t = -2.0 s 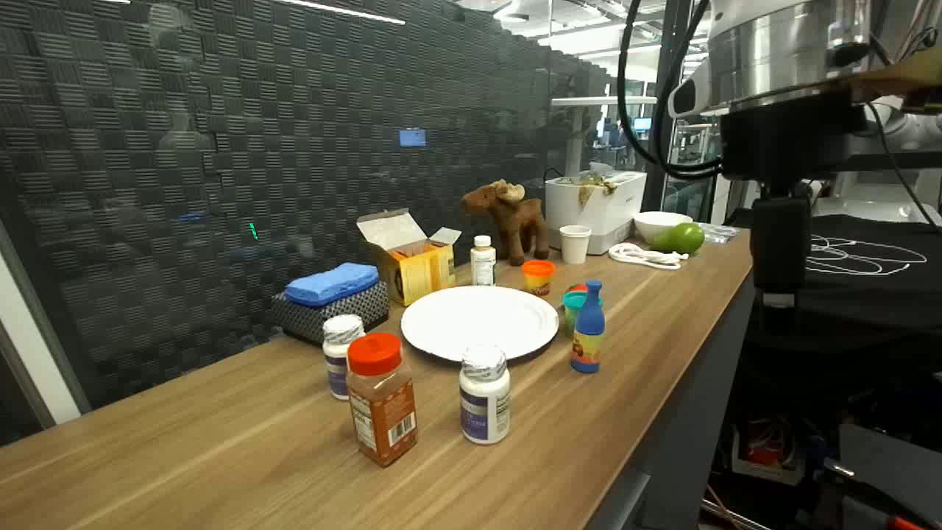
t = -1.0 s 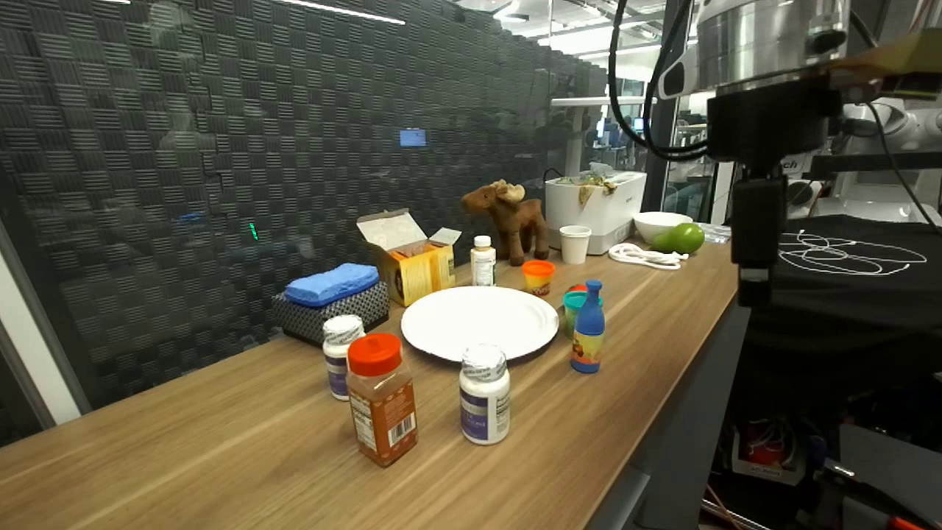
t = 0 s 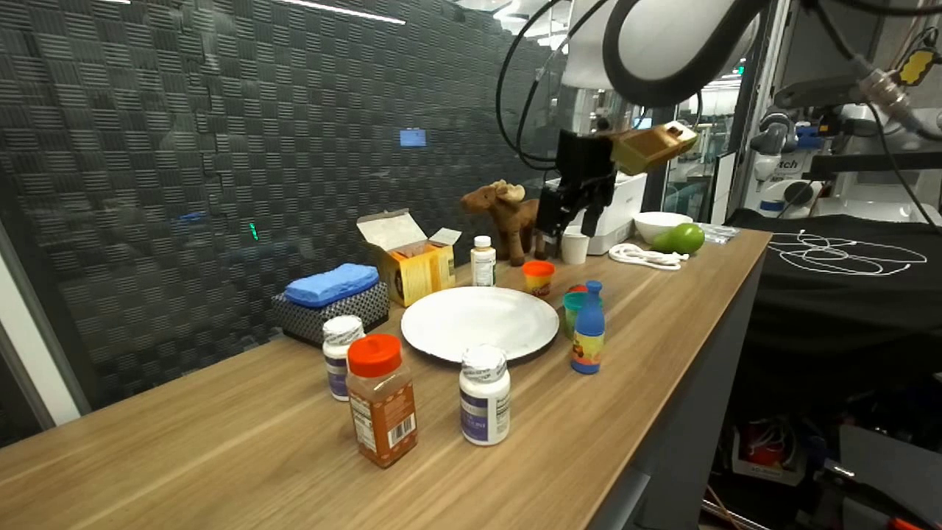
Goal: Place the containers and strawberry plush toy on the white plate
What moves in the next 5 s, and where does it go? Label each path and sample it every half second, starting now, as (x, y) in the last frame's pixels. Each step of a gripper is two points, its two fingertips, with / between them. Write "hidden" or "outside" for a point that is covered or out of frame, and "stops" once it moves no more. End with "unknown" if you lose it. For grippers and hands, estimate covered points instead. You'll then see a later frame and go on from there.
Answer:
yellow Play-Doh tub with orange lid: (539, 277) (539, 277) (540, 277) (540, 273) (529, 259) (496, 270) (461, 287) (446, 293) (437, 309) stops
gripper: (585, 236)/(552, 257) (563, 258)/(530, 278) (548, 260)/(524, 274) (545, 263)/(527, 274) (530, 238)/(512, 251) (494, 253)/(476, 270) (463, 267)/(442, 284) (447, 268)/(424, 283) (442, 288)/(419, 303) (446, 274)/(409, 296) (472, 211)/(432, 234)

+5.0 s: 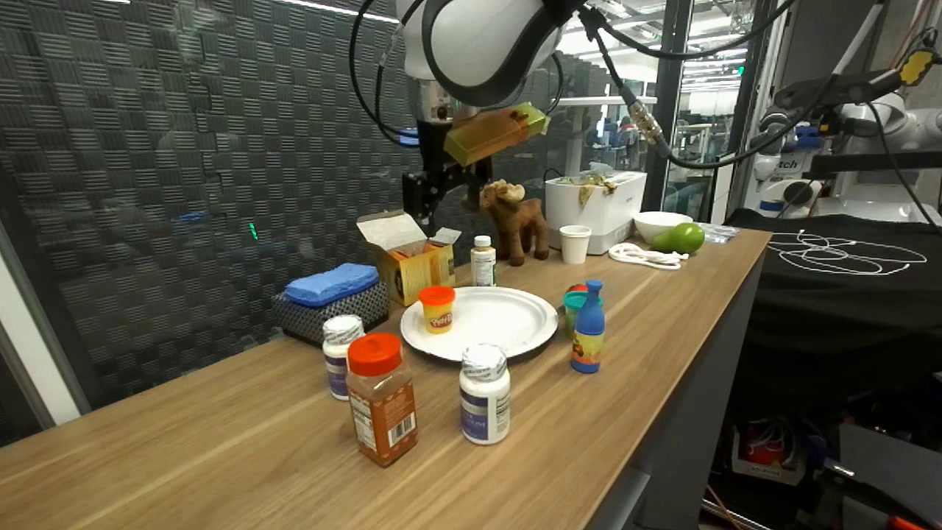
small slim bottle with white cap: (483, 262) (483, 262) (483, 262) (483, 262) (485, 262) (476, 249) (453, 236) (455, 234) (458, 256) (459, 277) (450, 286)
gripper: (472, 211)/(432, 234) (506, 205)/(466, 227) (518, 220)/(477, 239) (513, 231)/(474, 246) (495, 240)/(478, 247) (484, 227)/(469, 233) (457, 205)/(442, 214) (456, 203)/(442, 212) (458, 222)/(444, 232) (463, 253)/(449, 263) (454, 257)/(439, 266)

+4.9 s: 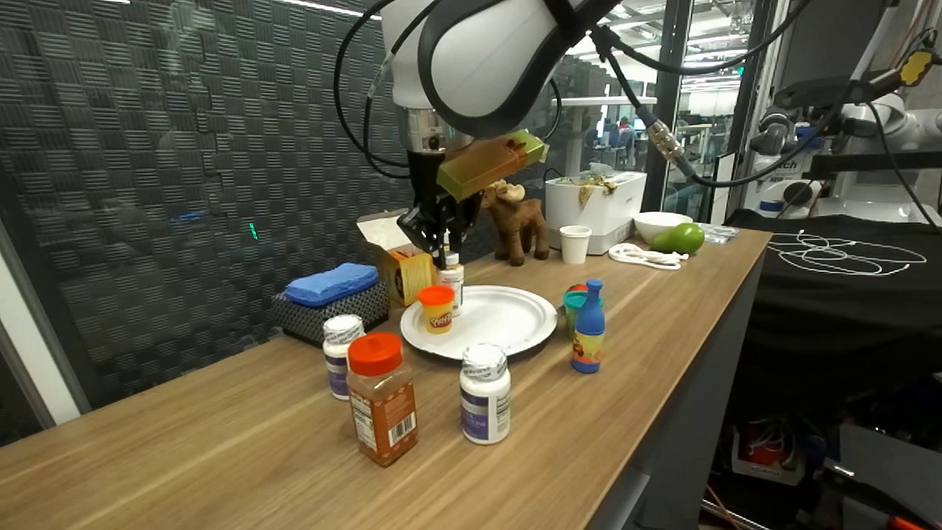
green Play-Doh tub with teal lid: (578, 314) (578, 314) (578, 314) (578, 314) (578, 314) (578, 314) (578, 314) (579, 314) (580, 314) (579, 300) (562, 277)
gripper: (454, 256)/(440, 265) (459, 258)/(437, 272) (477, 228)/(434, 253) (522, 195)/(474, 217) (584, 232)/(533, 253) (603, 272)/(554, 290) (609, 290)/(558, 304) (611, 303)/(564, 314) (601, 309)/(573, 315) (600, 302)/(572, 308) (585, 265)/(558, 272)

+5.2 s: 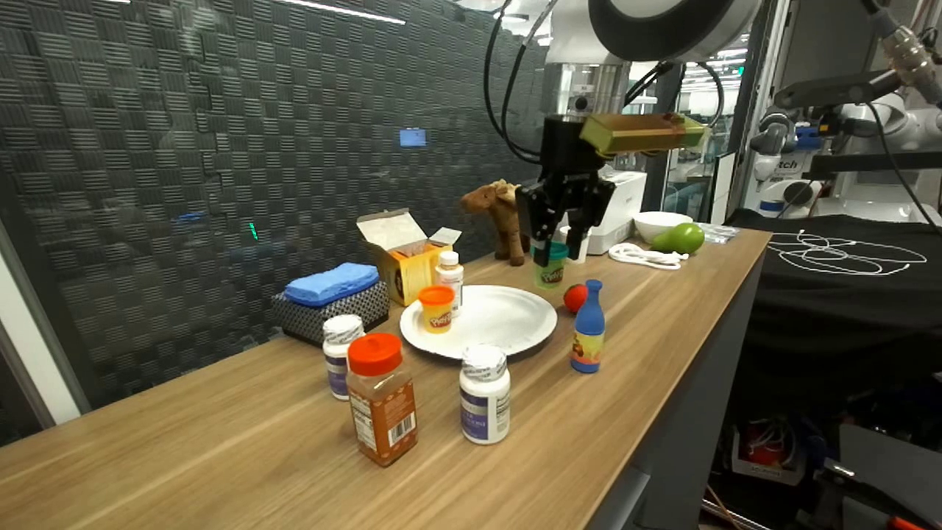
green Play-Doh tub with teal lid: (551, 265) (517, 286) (492, 291) (470, 295) stops
gripper: (569, 258)/(542, 265) (536, 277)/(513, 285) (497, 283)/(476, 290) (487, 285)/(468, 293) (498, 287)/(482, 298) (497, 285)/(482, 296) (495, 283)/(478, 295) (498, 244)/(462, 265) (490, 238)/(439, 263) (451, 281)/(391, 311) (416, 277)/(354, 305)

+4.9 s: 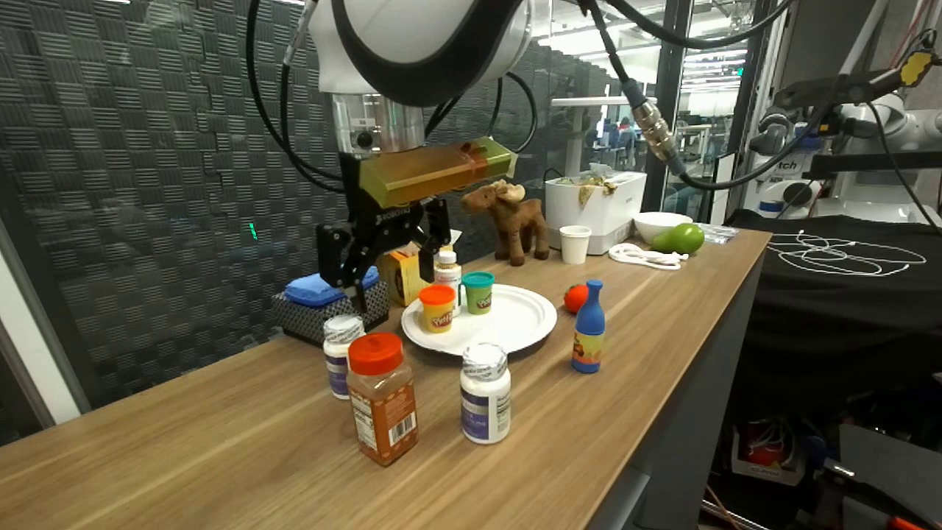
white pill bottle with purple label: (346, 358) (346, 358) (346, 358) (349, 357) (350, 337) (348, 288) (397, 245) (459, 260) (466, 279) (461, 296) (455, 314)
gripper: (424, 280)/(363, 309) (398, 275)/(333, 303) (379, 300)/(307, 330) (381, 313)/(315, 343) (365, 322)/(331, 337) (355, 271)/(321, 283) (406, 212)/(375, 222) (471, 228)/(444, 239) (492, 277)/(466, 287) (480, 288)/(455, 298) (466, 291)/(442, 301)

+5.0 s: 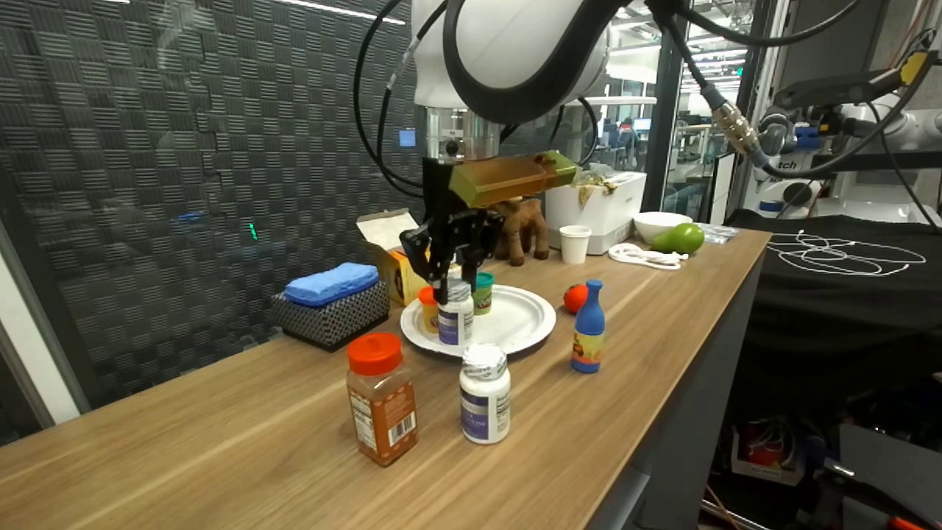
white pill bottle with purple label: (484, 396) (484, 396) (484, 396) (484, 396) (484, 396) (484, 396) (484, 396) (484, 396) (482, 394) (479, 385) (507, 331)
gripper: (466, 291)/(442, 301) (473, 275)/(429, 295) (456, 242)/(394, 265) (461, 255)/(391, 286) (507, 283)/(438, 323) (529, 311)/(470, 355) (524, 325)/(469, 364) (517, 348)/(467, 384) (503, 361)/(478, 380) (498, 354)/(473, 372) (522, 275)/(496, 284)

